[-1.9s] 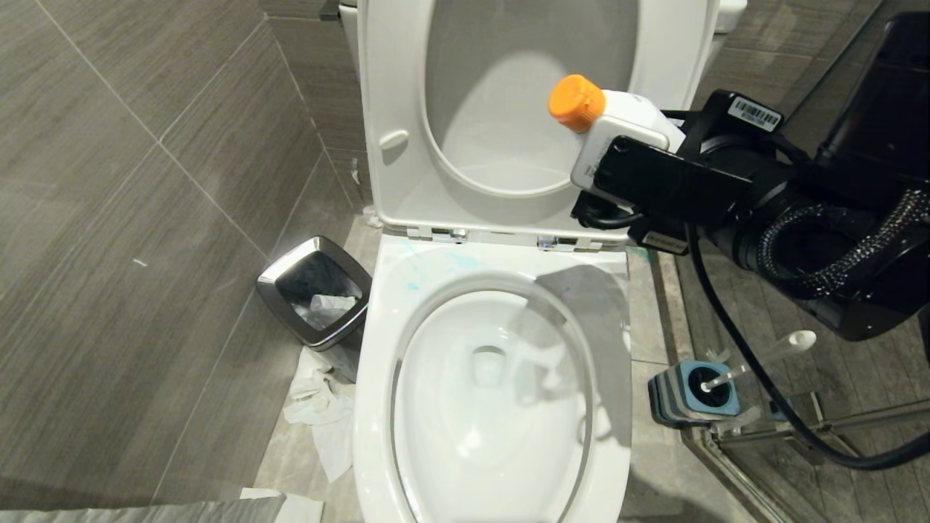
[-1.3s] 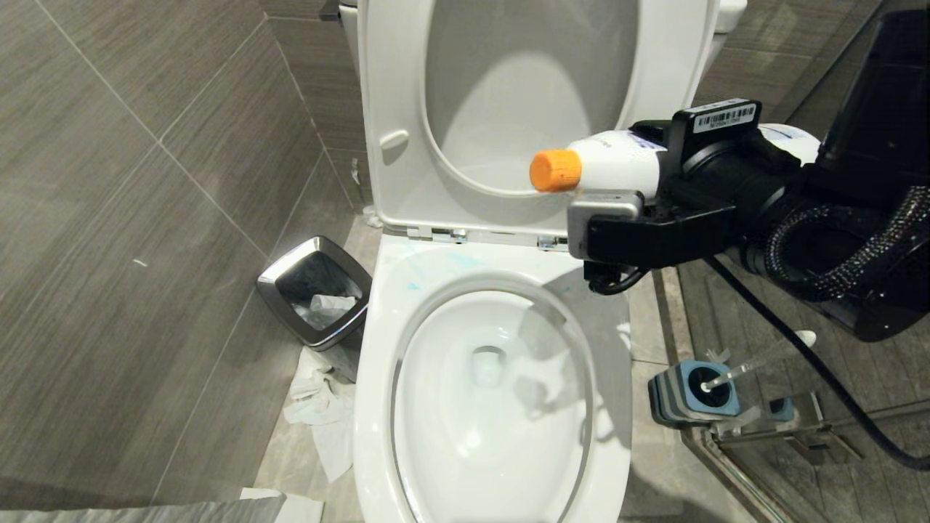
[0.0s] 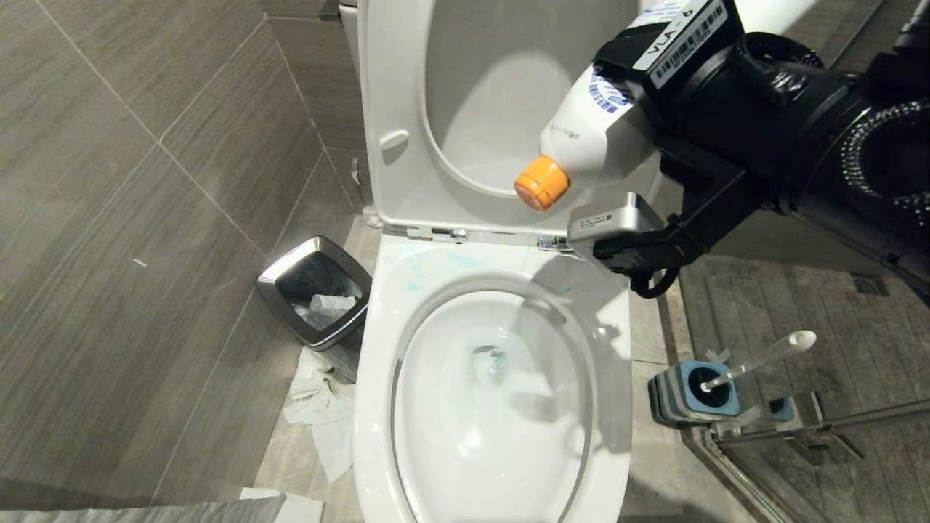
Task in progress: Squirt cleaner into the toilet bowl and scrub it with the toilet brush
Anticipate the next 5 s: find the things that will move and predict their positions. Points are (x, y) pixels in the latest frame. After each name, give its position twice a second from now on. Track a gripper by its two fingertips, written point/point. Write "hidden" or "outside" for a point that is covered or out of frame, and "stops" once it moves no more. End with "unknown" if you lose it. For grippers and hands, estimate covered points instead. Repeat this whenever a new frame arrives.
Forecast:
white cleaner bottle with orange cap: (686, 52) (683, 43) (679, 42) (663, 48) (663, 52) (687, 63) (719, 113) (745, 132) (763, 126) (790, 133) (823, 150)
robot's right gripper: (635, 100)/(605, 50) (637, 90)/(607, 37) (629, 90)/(598, 36) (611, 100)/(577, 45) (612, 103)/(578, 49) (626, 111)/(598, 52) (658, 155)/(649, 91) (687, 145)/(701, 71) (699, 107)/(748, 33) (750, 63)/(817, 18) (840, 52)/(906, 36)

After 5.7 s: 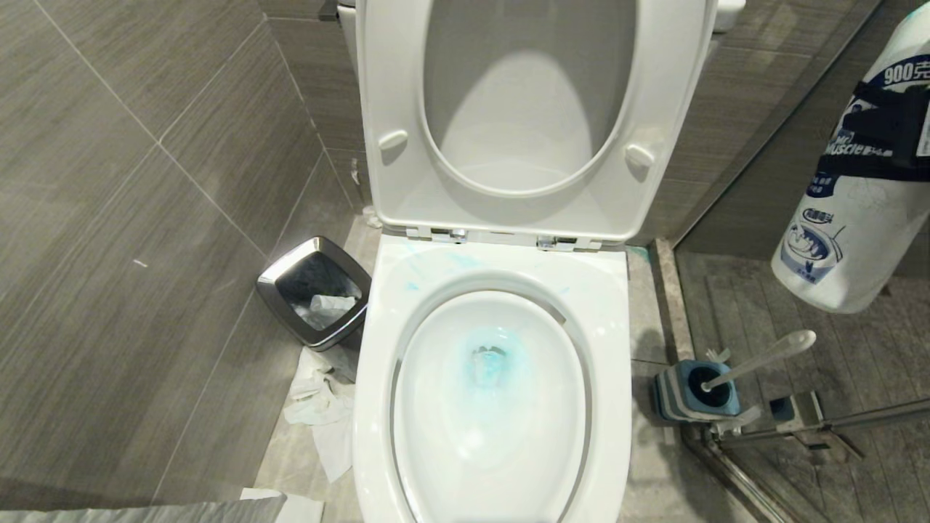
white cleaner bottle with orange cap: (866, 171) (814, 169) (770, 177) (746, 188) (731, 199) (729, 200) (729, 200) (719, 200) (701, 209) (704, 222) (712, 232)
toilet brush with black bristles and white handle: (735, 373) (735, 373) (735, 373) (745, 368) (762, 359) (793, 348) (832, 340) (840, 338) stops
robot's right gripper: (849, 117)/(907, 112) (780, 139)/(826, 135) (752, 148)/(792, 144) (719, 174)/(756, 171) (709, 181)/(744, 176) (708, 181)/(744, 176) (708, 176)/(743, 170) (702, 166)/(737, 160) (674, 168)/(707, 162) (655, 191)/(687, 184) (690, 192)/(724, 187)

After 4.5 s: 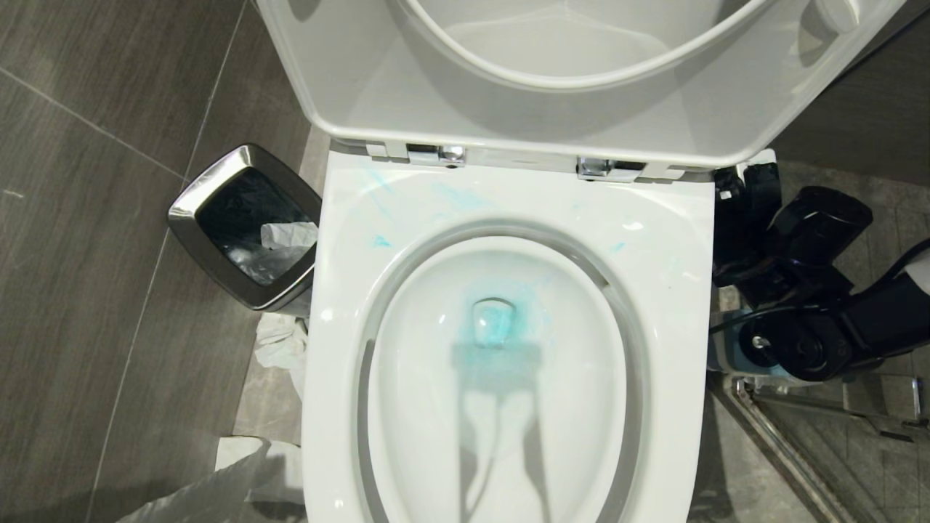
white cleaner bottle with orange cap: (703, 221) (711, 232) (701, 237) (690, 242) (684, 241) hidden hidden hidden hidden hidden hidden
robot's right gripper: (655, 189)/(688, 183) (687, 192)/(722, 186) (694, 198)/(728, 193) (672, 212)/(703, 208) (658, 213)/(686, 210) (647, 203)/(675, 199) (643, 213)/(669, 209) (638, 216)/(664, 213) (633, 221)/(660, 217) (624, 221)/(669, 215) (620, 227)/(671, 219)

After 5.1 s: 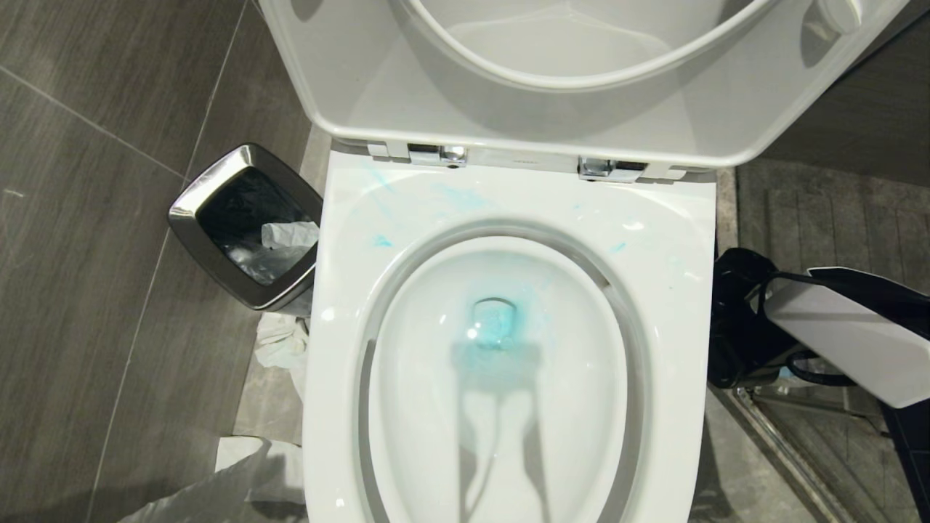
robot's right gripper: (619, 230)/(670, 221) (617, 235)/(670, 225) (620, 242)/(675, 232) (665, 221)/(712, 213) (781, 165)/(783, 165) (889, 149)/(891, 149) (928, 231)/(929, 231) (893, 376)/(895, 376) (913, 444)/(915, 444) outside (893, 464)/outside

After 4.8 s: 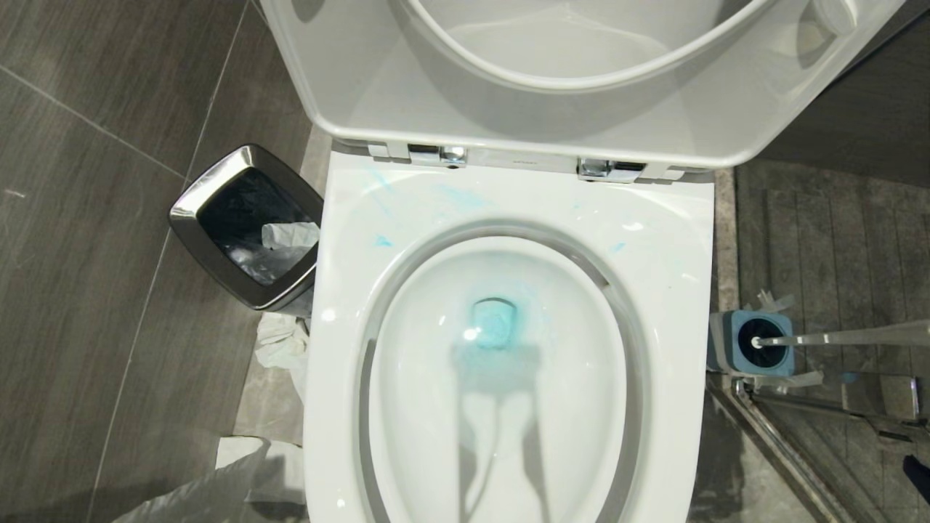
toilet brush with black bristles and white handle: (840, 338) (840, 338) (840, 338) (839, 335) (839, 333) (836, 328) (827, 322) (832, 322) (845, 313) (855, 276) (867, 245)
robot's right gripper: (913, 466)/outside (868, 447)/outside (838, 395)/outside (824, 367)/(918, 371) (802, 332)/(890, 326) (804, 322)/(868, 315) (830, 321)/(843, 320) (838, 326)/(851, 325) (870, 296)/(884, 295) (896, 252)/(910, 251) outside

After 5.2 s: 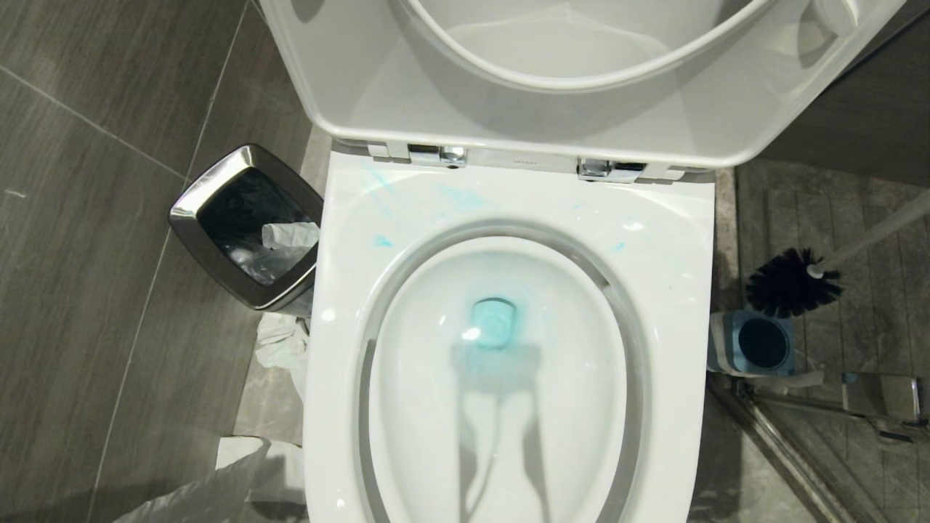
white cleaner bottle with orange cap: hidden hidden hidden hidden hidden hidden (603, 309) (596, 327) stops
toilet brush with black bristles and white handle: (873, 235) (894, 220) (913, 183) (920, 163) (915, 167) (908, 179) (903, 186) (886, 194) (813, 200) (697, 210) (573, 259)
robot's right gripper: outside outside outside outside outside outside outside outside (890, 93)/(905, 91) (711, 160)/(727, 157) (573, 218)/(586, 215)

